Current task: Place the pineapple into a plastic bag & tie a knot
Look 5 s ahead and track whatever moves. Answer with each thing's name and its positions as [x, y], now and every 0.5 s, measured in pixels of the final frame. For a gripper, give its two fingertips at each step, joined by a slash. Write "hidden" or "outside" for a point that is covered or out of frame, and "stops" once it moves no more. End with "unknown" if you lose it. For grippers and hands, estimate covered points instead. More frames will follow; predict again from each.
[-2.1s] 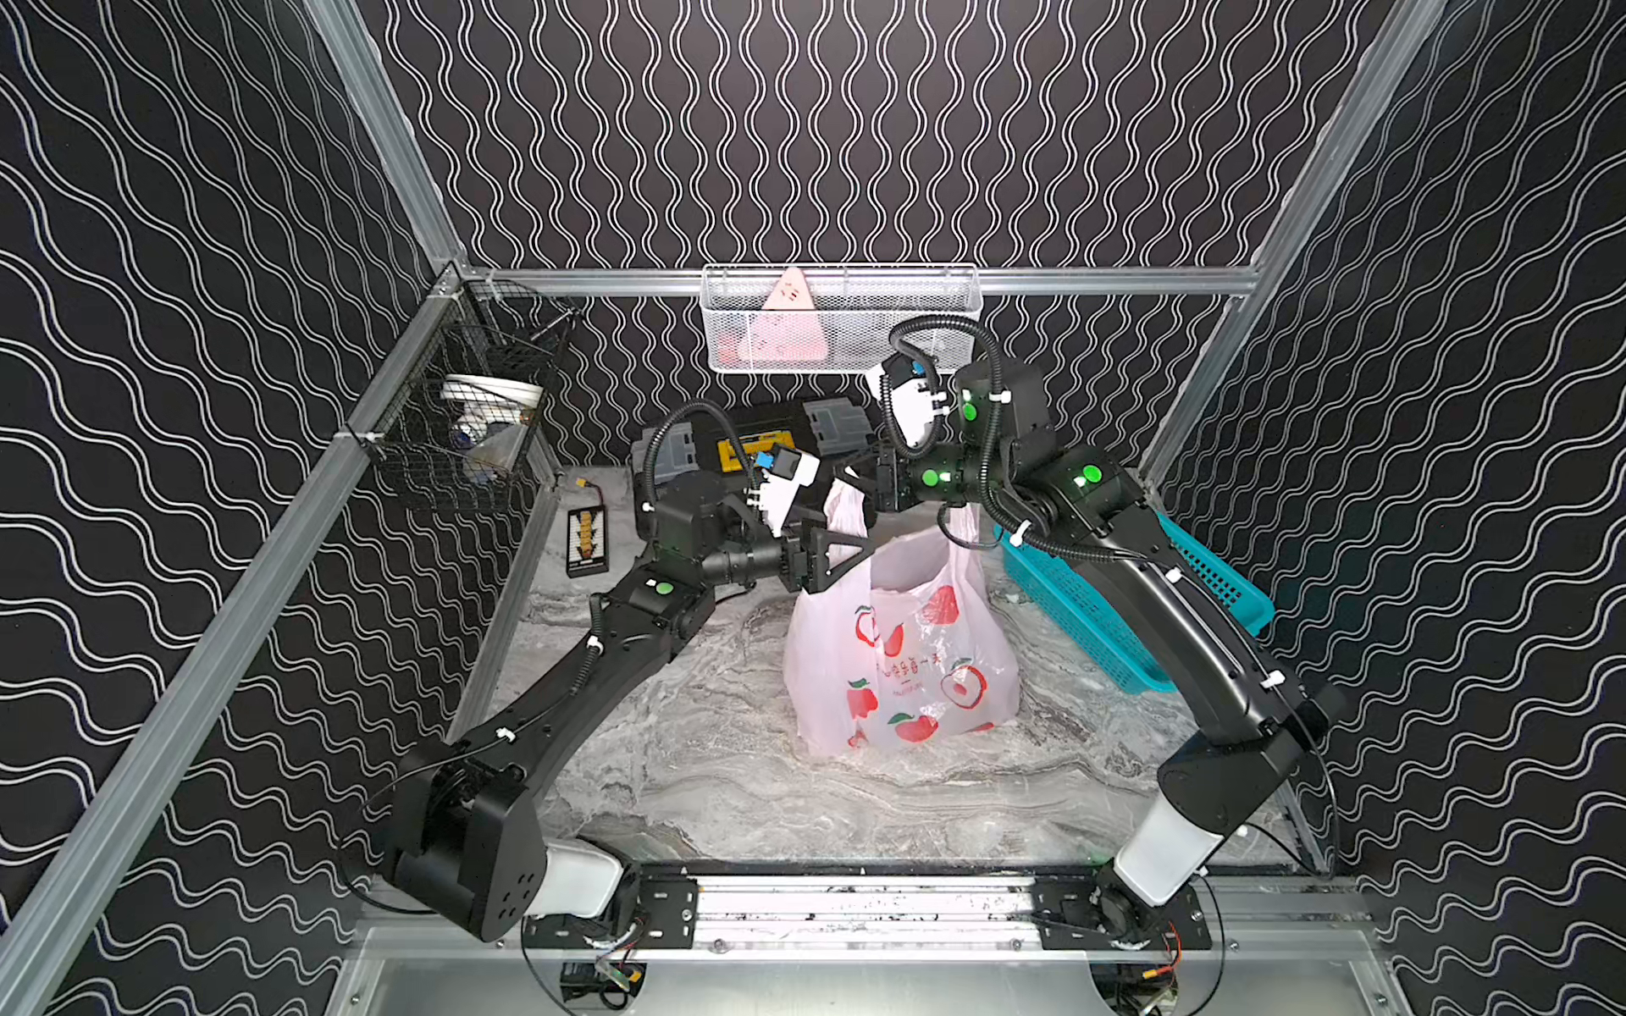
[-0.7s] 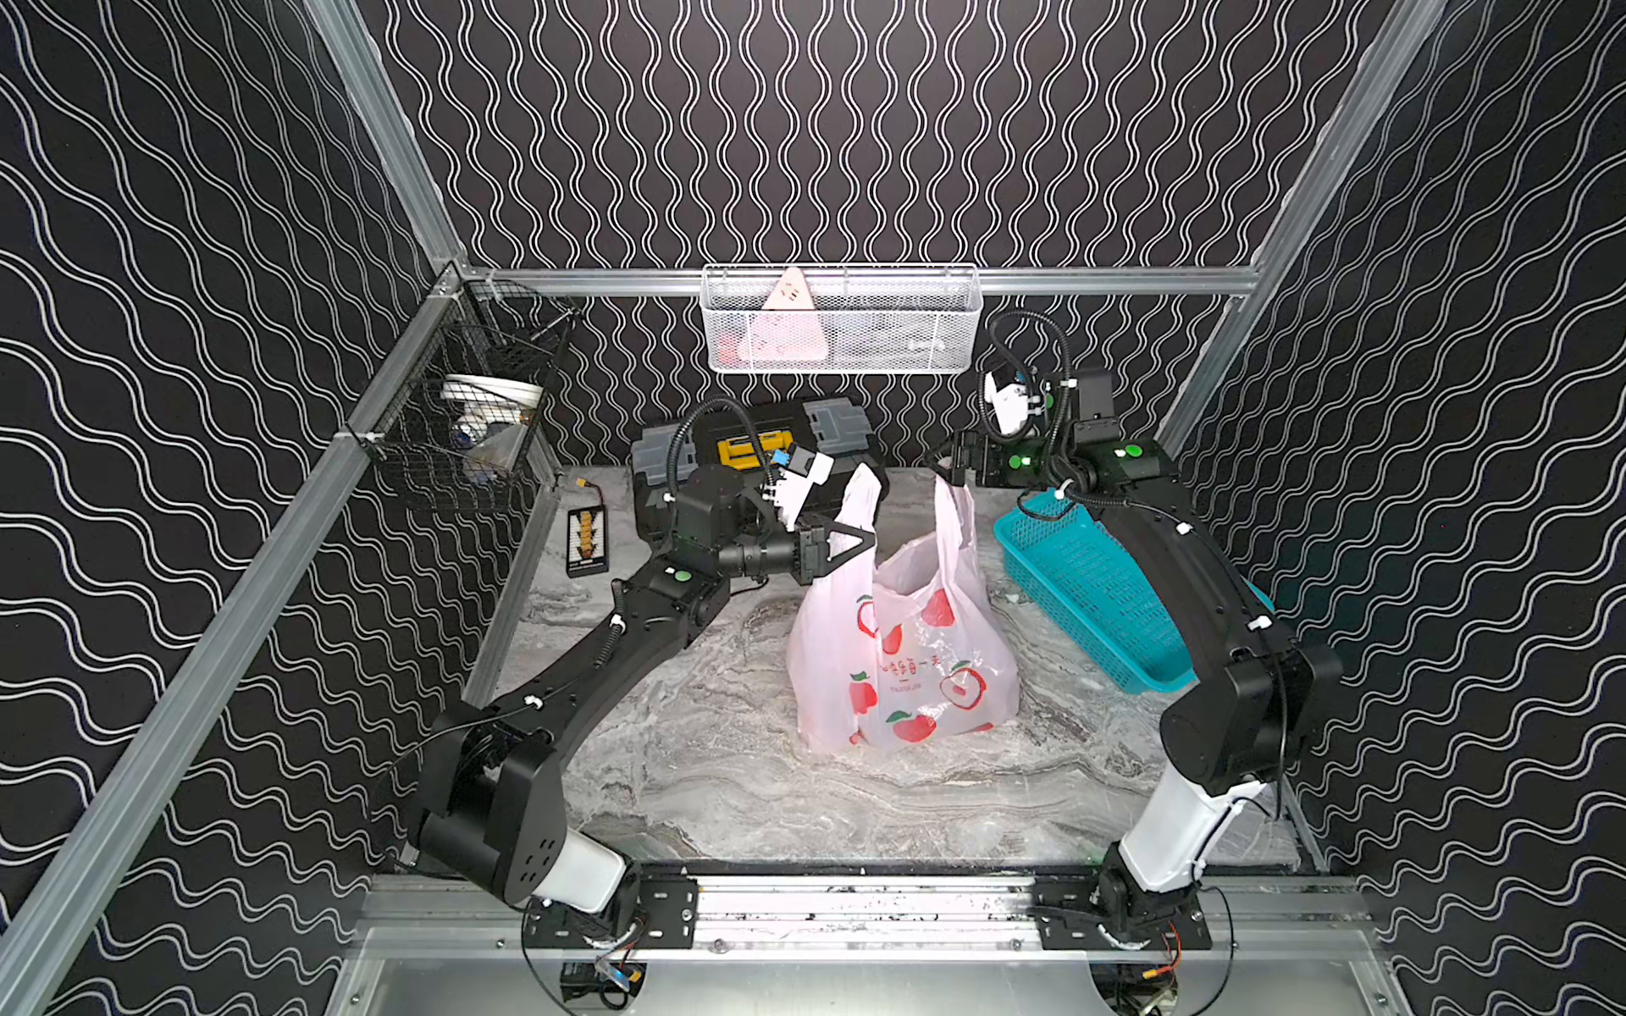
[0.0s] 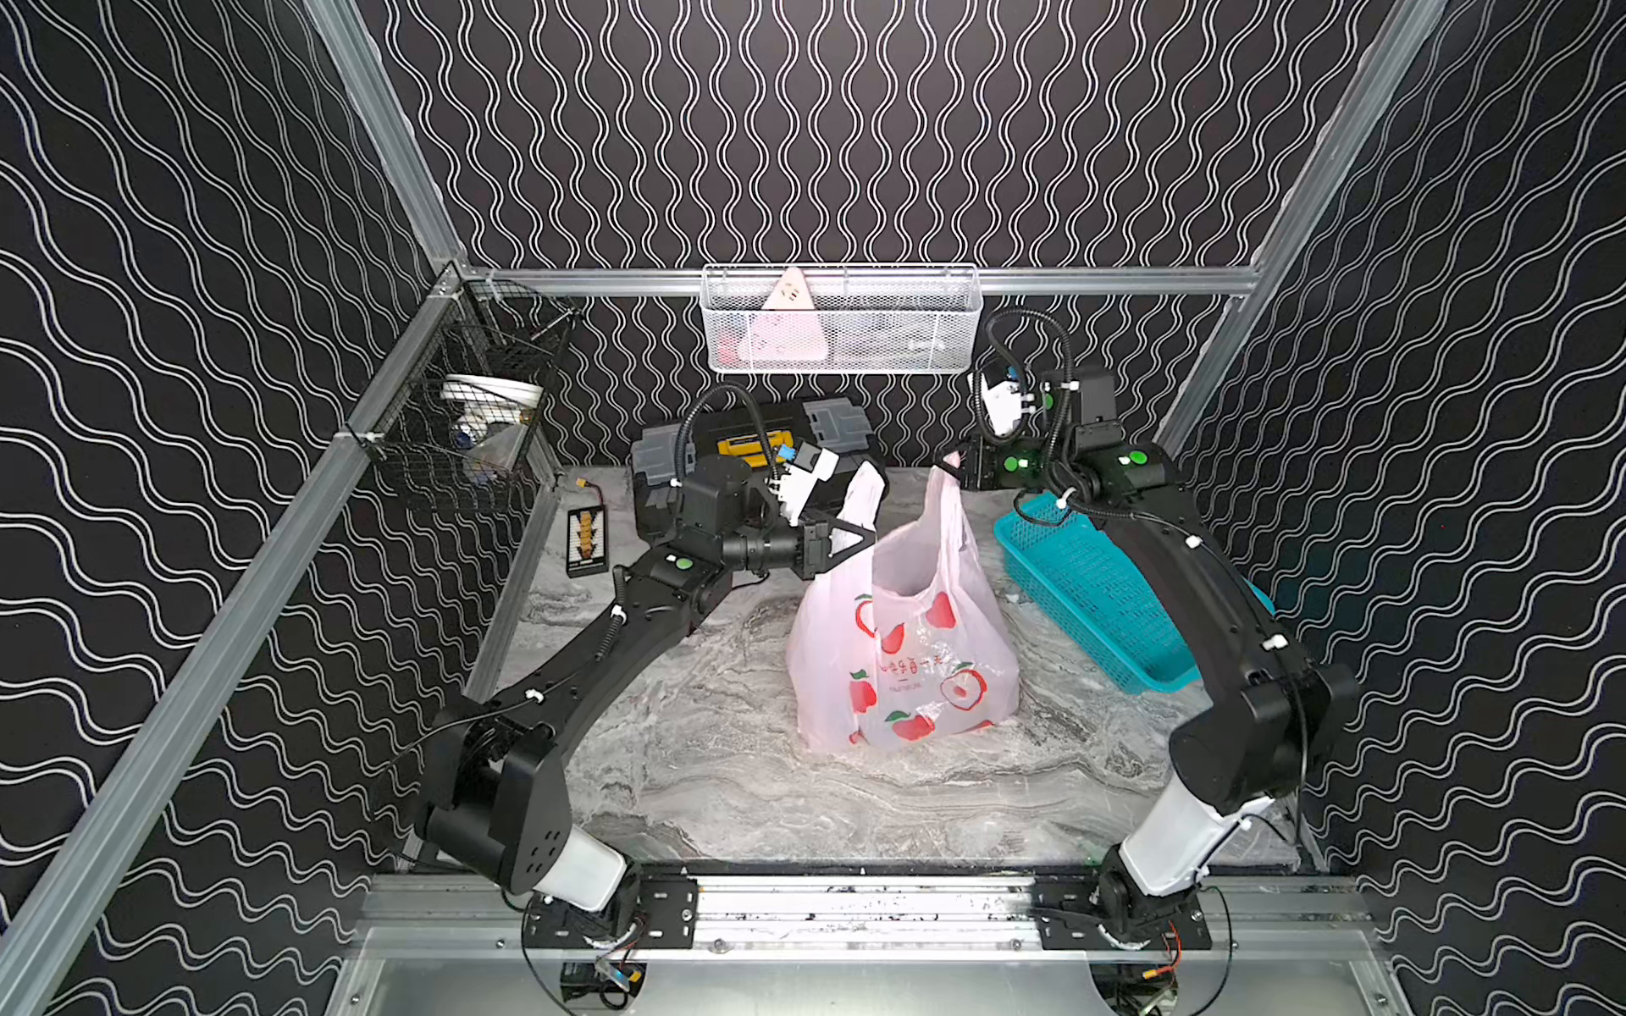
robot's left gripper: [873, 536]/[874, 537] [870, 538]/[871, 539] [904, 580]/[906, 582] [897, 576]/[912, 595] [900, 583]/[916, 605] [911, 571]/[926, 592] [905, 572]/[917, 591] [912, 567]/[924, 584] [913, 581]/[915, 583] [924, 564]/[933, 575] [909, 569]/[917, 584]
robot's right gripper: [933, 458]/[934, 458] [866, 525]/[867, 525] [865, 541]/[866, 541] [883, 538]/[884, 538] [887, 538]/[888, 538] [876, 539]/[876, 539] [875, 542]/[875, 542] [859, 545]/[860, 545] [858, 540]/[859, 540] [867, 524]/[868, 525] [863, 542]/[864, 542]

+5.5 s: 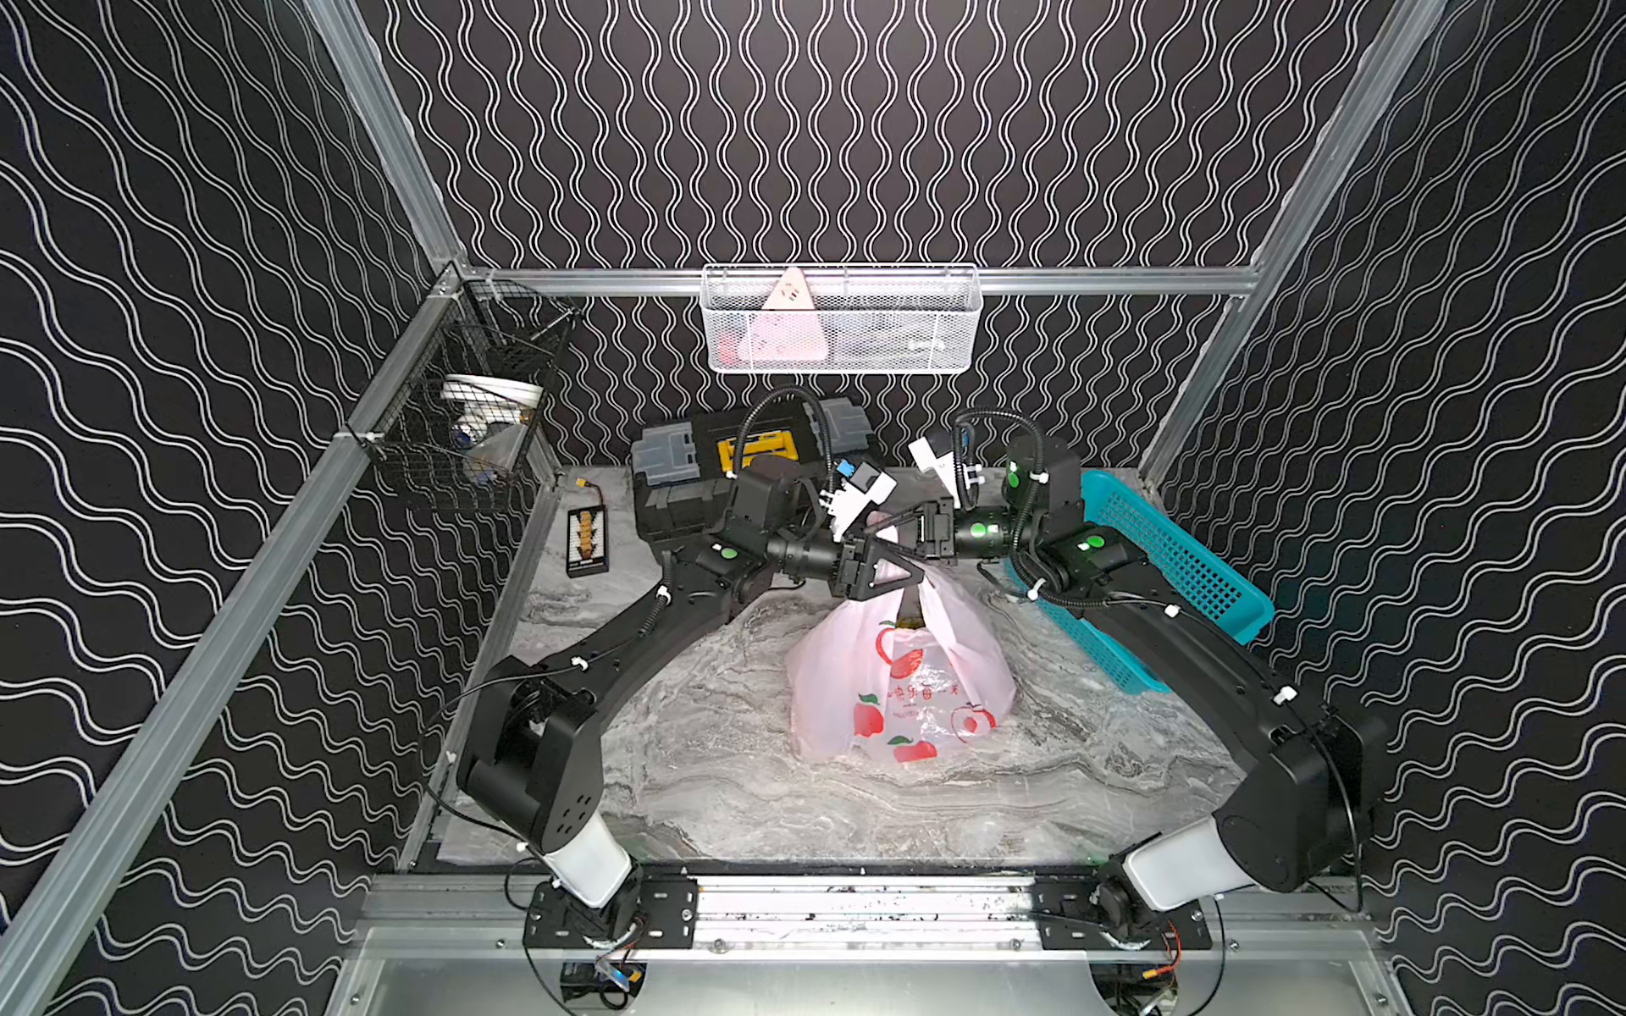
robot's left gripper: [912, 562]/[922, 575] [933, 561]/[934, 563] [935, 555]/[936, 556] [938, 580]/[939, 581] [936, 586]/[937, 588] [930, 583]/[931, 584] [928, 584]/[929, 585] [922, 586]/[928, 595] [913, 572]/[915, 573] [884, 567]/[886, 568] [864, 583]/[865, 583]
robot's right gripper: [863, 535]/[864, 536] [864, 519]/[865, 519] [934, 486]/[946, 498] [932, 467]/[950, 490] [901, 479]/[909, 505] [902, 516]/[905, 538] [894, 525]/[896, 532] [904, 510]/[904, 511] [926, 514]/[926, 515] [898, 586]/[899, 586] [855, 610]/[855, 611]

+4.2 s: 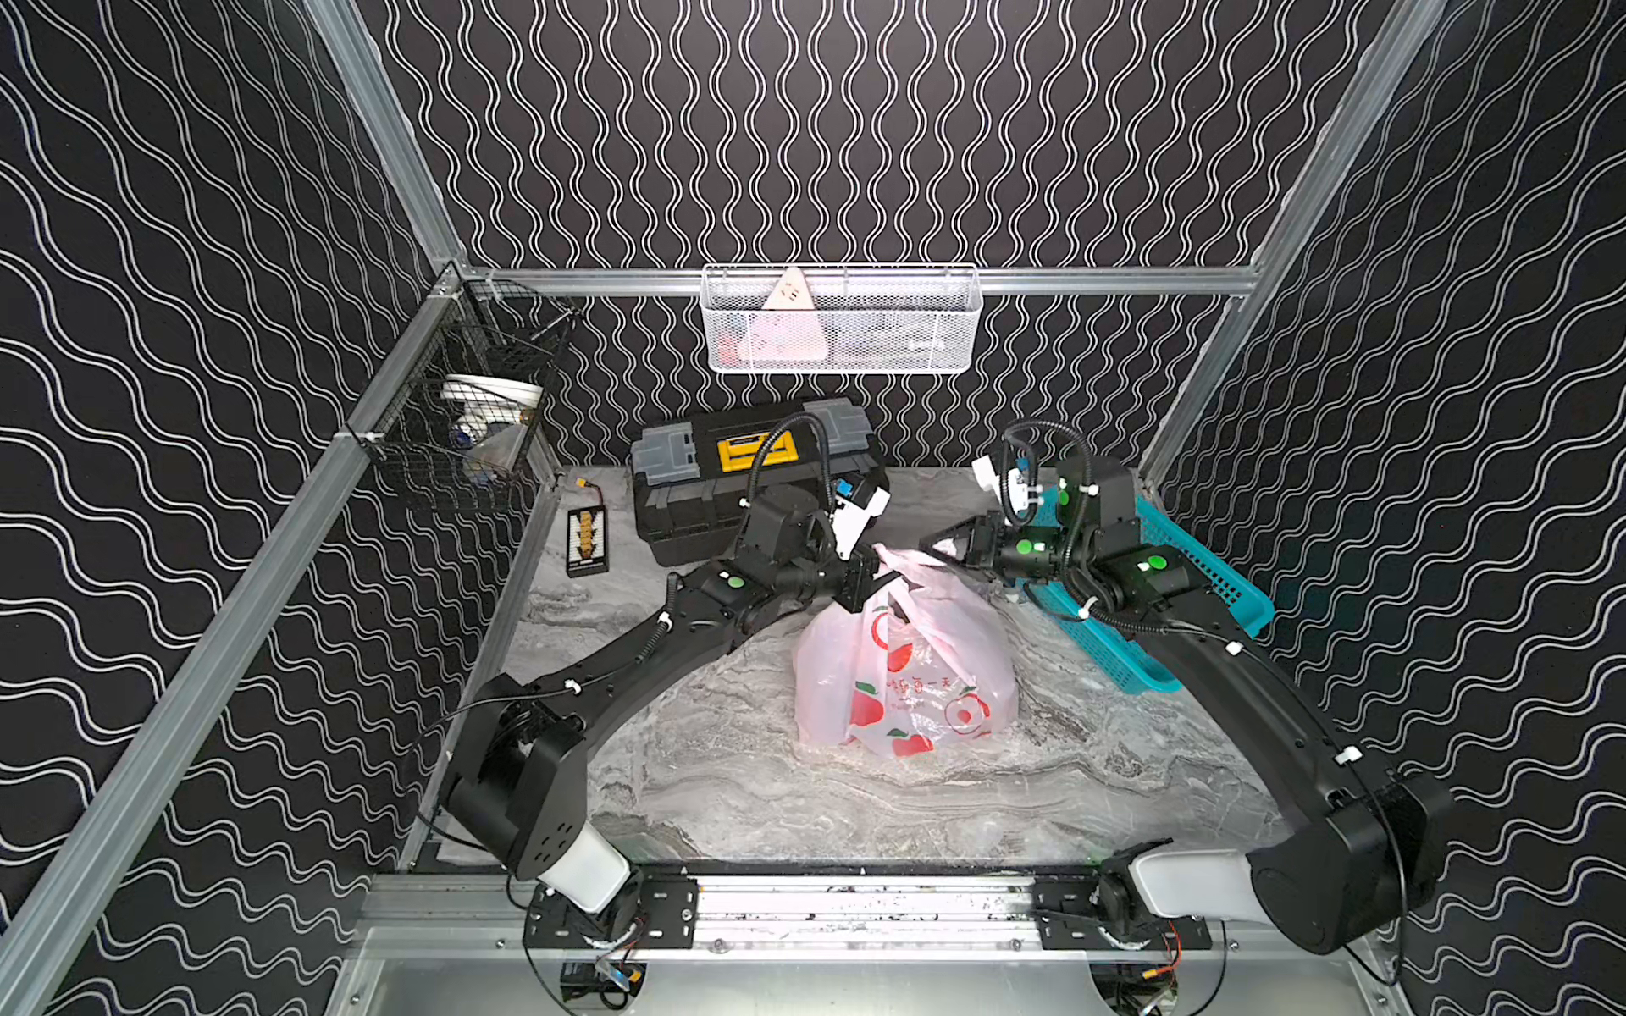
robot's left gripper: [900, 566]/[901, 567] [875, 576]/[877, 576] [857, 586]/[862, 587] [841, 591]/[865, 596] [821, 591]/[849, 598] [838, 622]/[868, 638] [853, 617]/[867, 621] [857, 602]/[858, 603] [858, 600]/[860, 600] [856, 611]/[857, 611] [858, 614]/[860, 614]
robot's right gripper: [921, 545]/[922, 545] [874, 605]/[875, 606] [852, 608]/[852, 608] [862, 607]/[863, 608] [867, 607]/[868, 608] [866, 608]/[867, 609] [869, 607]/[870, 608] [894, 594]/[895, 595] [903, 622]/[905, 623] [875, 643]/[876, 643] [863, 630]/[863, 631]

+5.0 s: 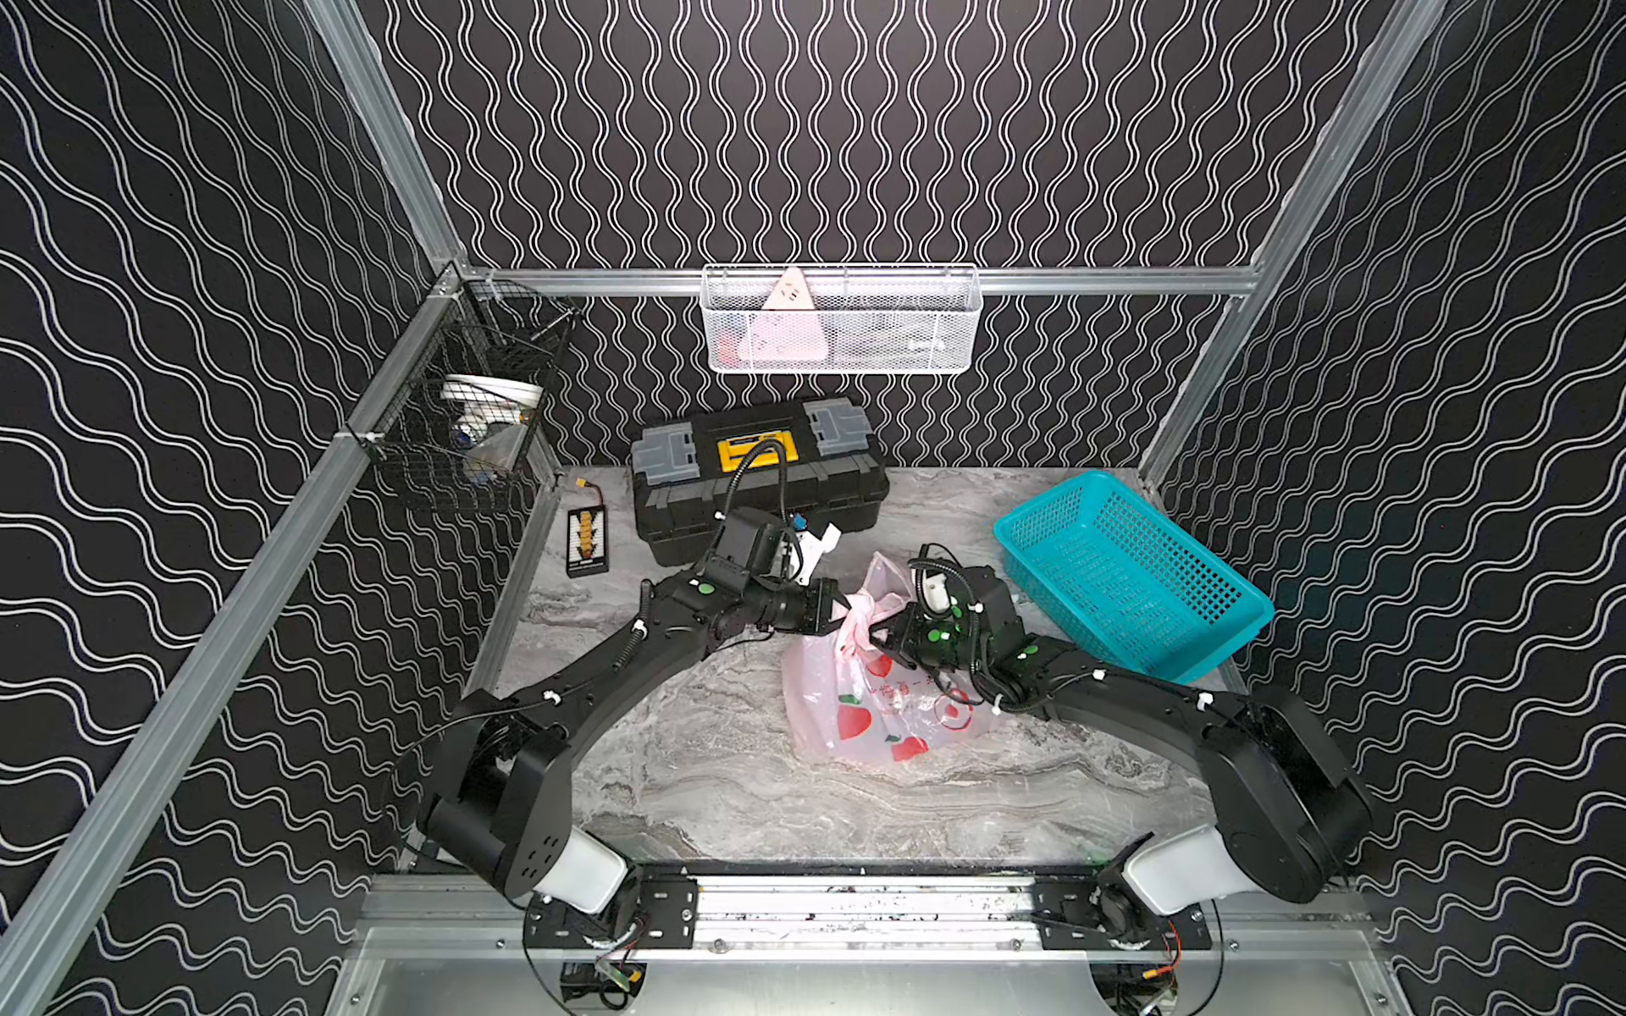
pink plastic bag with fruit print: [887, 673] [887, 665] [885, 663] [882, 663] [882, 663] [884, 663] [886, 663] [887, 653] [852, 650] [863, 661] [870, 667]
robot's left gripper: [858, 614]/[859, 614] [849, 601]/[869, 603] [825, 588]/[858, 593] [807, 578]/[848, 589] [827, 590]/[871, 602] [843, 590]/[875, 595] [863, 595]/[864, 595] [872, 584]/[874, 585] [856, 580]/[858, 581] stops
robot's right gripper: [863, 632]/[864, 633] [856, 600]/[857, 600] [860, 594]/[861, 595] [861, 593]/[862, 594] [860, 596]/[861, 597] [858, 597]/[858, 598] [861, 599]/[862, 601] [923, 540]/[950, 549] [871, 563]/[891, 562] [848, 584]/[866, 580] [853, 609]/[861, 606]

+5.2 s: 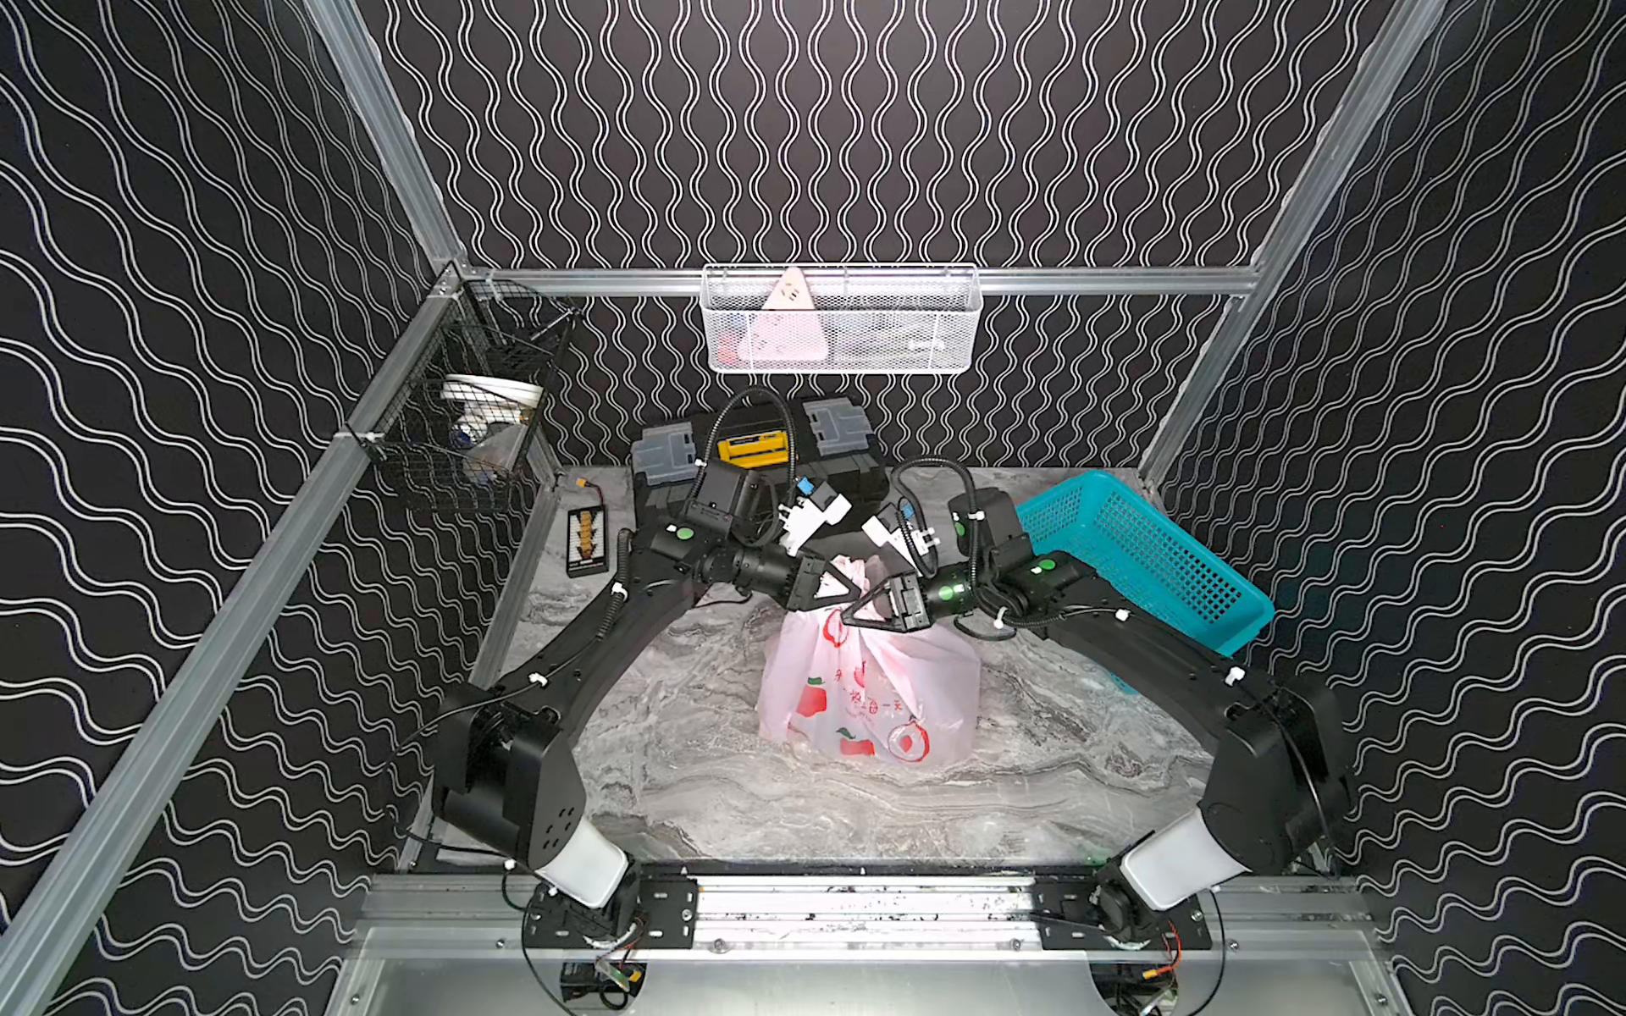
robot's left gripper: [858, 592]/[859, 593] [858, 595]/[859, 596] [882, 587]/[883, 588] stops
robot's right gripper: [843, 619]/[848, 617] [849, 621]/[860, 618] [875, 610]/[882, 609] [883, 604]/[888, 605] [893, 608]/[897, 610] [881, 604]/[884, 605] [873, 615]/[877, 614] [878, 621]/[881, 620] [883, 617]/[884, 617] [887, 641]/[891, 640] [879, 645]/[889, 644]

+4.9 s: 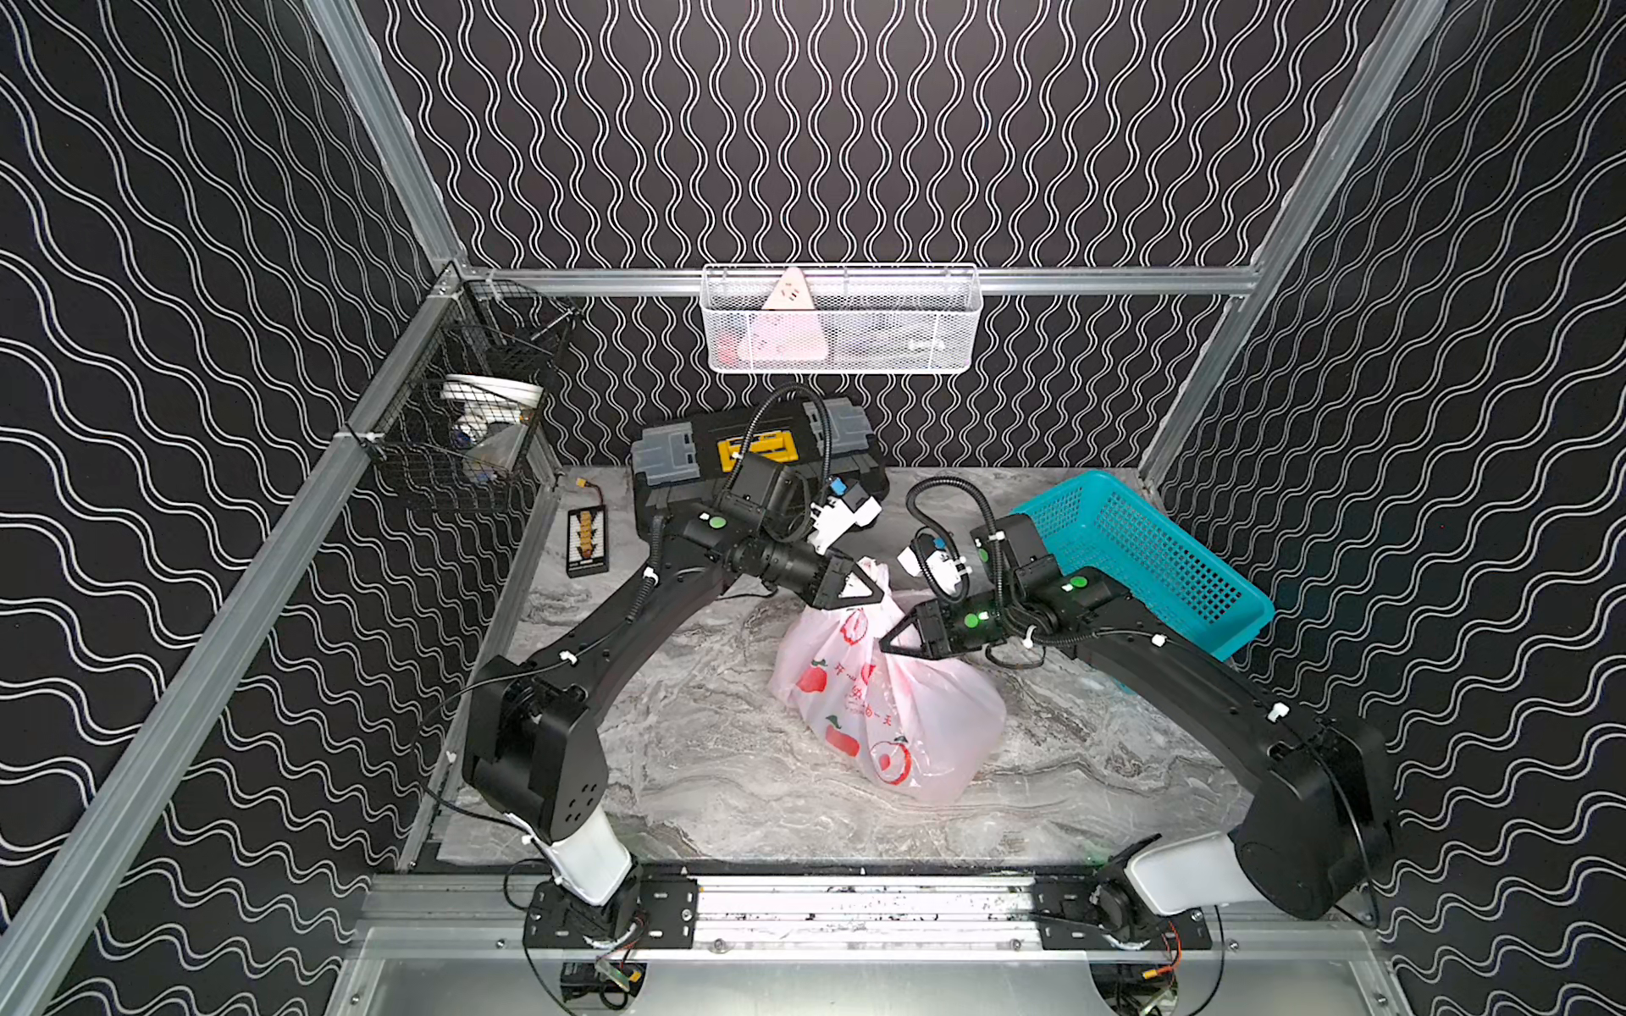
pink plastic bag with fruit print: [889, 691] [889, 690] [888, 688] [888, 685] [883, 673] [871, 658] [861, 640] [853, 639] [843, 646] stops
robot's left gripper: [880, 595]/[881, 596] [881, 596]/[882, 596] [882, 597]/[883, 598] [889, 596]/[890, 597] [899, 588]/[901, 589] [905, 576]/[907, 576] [905, 586]/[922, 582] [871, 567]/[879, 557] [894, 592]/[895, 592] [865, 599]/[875, 592] [855, 574]/[859, 566]
robot's right gripper: [880, 647]/[891, 646] [878, 634]/[885, 634] [877, 630]/[879, 630] [902, 604]/[904, 604] [897, 587]/[898, 588] [883, 569]/[884, 570] [878, 557]/[879, 557] [869, 565]/[870, 565] stops

